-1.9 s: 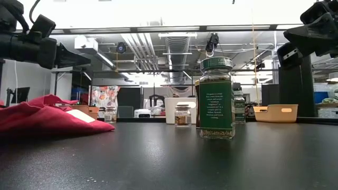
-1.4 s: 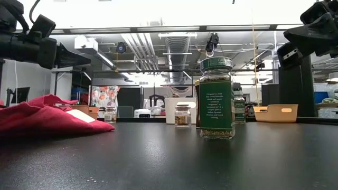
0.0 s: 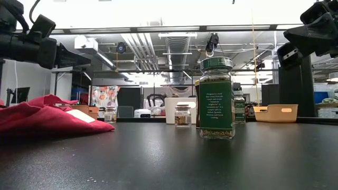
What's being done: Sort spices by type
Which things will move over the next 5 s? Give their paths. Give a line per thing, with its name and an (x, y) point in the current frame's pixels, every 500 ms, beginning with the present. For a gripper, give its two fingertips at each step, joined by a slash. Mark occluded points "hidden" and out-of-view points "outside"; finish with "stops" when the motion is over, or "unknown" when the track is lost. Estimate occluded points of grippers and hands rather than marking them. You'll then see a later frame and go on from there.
left gripper: (91, 62)/(90, 61) (91, 62)/(90, 61) (91, 62)/(90, 61) (91, 62)/(90, 61) (91, 62)/(90, 61) (91, 62)/(90, 61) (91, 62)/(90, 61) (91, 45)/(88, 31) (90, 33)/(84, 13) (91, 35)/(85, 12) (95, 44)/(93, 23)
right gripper: (283, 33)/(285, 35) (283, 33)/(285, 35) (283, 33)/(285, 35) (283, 33)/(285, 35) (283, 33)/(285, 35) (282, 31)/(283, 32) (275, 17)/(274, 21) (266, 6)/(264, 10) (254, 2)/(253, 5) (250, 0)/(249, 3) (234, 0)/(234, 1)

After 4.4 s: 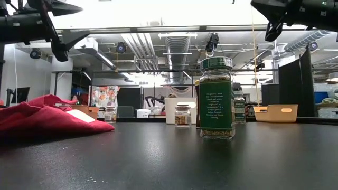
left gripper: (90, 33)/(83, 9) (95, 43)/(93, 22) (97, 46)/(94, 24) (99, 51)/(96, 31) (101, 58)/(101, 43) (104, 63)/(106, 54) (108, 68)/(110, 65) (113, 80)/(115, 78) (110, 93)/(117, 93) (108, 104)/(115, 105) (109, 106)/(115, 108)
right gripper: (252, 1)/(251, 4) (240, 0)/(240, 0) (211, 1)/(210, 4) (194, 9)/(193, 13) (196, 21)/(197, 24) (199, 22)/(200, 26) (202, 24)/(203, 28) (205, 35)/(206, 39) (206, 45)/(207, 47) (207, 50)/(209, 53) (207, 51)/(209, 54)

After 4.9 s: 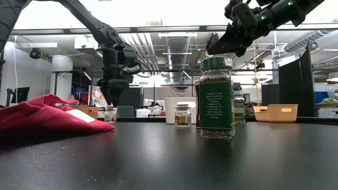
small glass spice jar with orange label: (110, 115) (110, 115) (110, 115) (110, 115) (110, 114) (112, 112) (126, 92) (143, 66) (139, 65) (128, 68) (121, 70)
left gripper: (109, 106)/(115, 108) (108, 106)/(114, 109) (107, 107)/(114, 111) (107, 108)/(114, 112) (107, 107)/(113, 112) (109, 105)/(115, 109) (123, 86)/(129, 89) (140, 60)/(144, 62) (139, 57)/(140, 60) (131, 60)/(128, 63) (123, 62)/(121, 65)
right gripper: (207, 51)/(209, 54) (207, 51)/(209, 54) (207, 51)/(209, 54) (207, 51)/(209, 54) (208, 52)/(210, 55) (209, 53)/(211, 56) (213, 54)/(215, 56) (225, 61)/(227, 63) (234, 70)/(236, 73) stops

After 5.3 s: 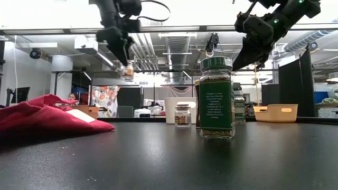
small glass spice jar with orange label: (127, 71) (155, 74) (172, 80) (179, 89) (183, 93) hidden hidden hidden hidden hidden hidden
left gripper: (127, 63)/(126, 66) (155, 68)/(154, 70) (172, 73)/(170, 75) (180, 82)/(178, 84) (182, 88)/(181, 91) (178, 96)/(177, 98) (178, 97)/(177, 99) (179, 96)/(179, 99) (178, 98)/(178, 101) (176, 103)/(177, 107) (175, 105)/(177, 109)
right gripper: (231, 69)/(233, 71) (233, 71)/(236, 73) (245, 77)/(248, 80) (254, 80)/(257, 82) (255, 76)/(258, 79) stops

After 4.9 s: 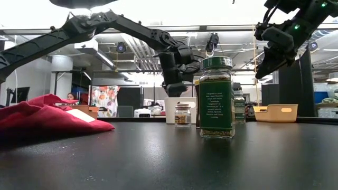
left gripper: (175, 105)/(177, 109) (174, 105)/(178, 110) (171, 93)/(175, 97) (168, 82)/(172, 84) (166, 70)/(168, 72) (130, 54)/(133, 52) (108, 49)/(111, 45) (108, 47)/(112, 43) (110, 48)/(113, 44) (113, 46)/(117, 43) (115, 50)/(119, 46)
right gripper: (255, 77)/(258, 79) (255, 77)/(258, 79) (253, 75)/(256, 78) (251, 73)/(254, 76) (249, 72)/(252, 74) (232, 53)/(234, 56) (213, 46)/(215, 49) (224, 66)/(228, 68) (233, 78)/(238, 80) (232, 86)/(245, 87) (232, 92)/(244, 94)

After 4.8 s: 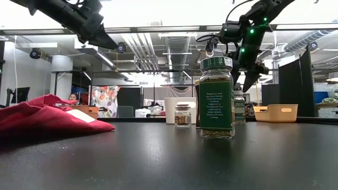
green-label spice jar with dark cap: (238, 107) (238, 107) (239, 107) (226, 87) (213, 67) (195, 51) (167, 54) (153, 60) (148, 61) (147, 55) (147, 46)
left gripper: (115, 50)/(118, 46) (116, 50)/(119, 46) (116, 50)/(119, 46) (115, 52)/(119, 49) (115, 54)/(120, 51) (118, 56)/(123, 52) (132, 57)/(136, 54) (142, 60)/(145, 57) (145, 63)/(148, 60) (145, 65)/(150, 60) (146, 63)/(151, 57)
right gripper: (232, 91)/(244, 93) (232, 93)/(243, 95) (234, 94)/(244, 96) (223, 74)/(233, 77) (212, 54)/(223, 59) (197, 36)/(208, 44) (170, 37)/(181, 46) (153, 44)/(166, 52) (149, 44)/(162, 52) (152, 38)/(163, 46) (160, 34)/(168, 42)

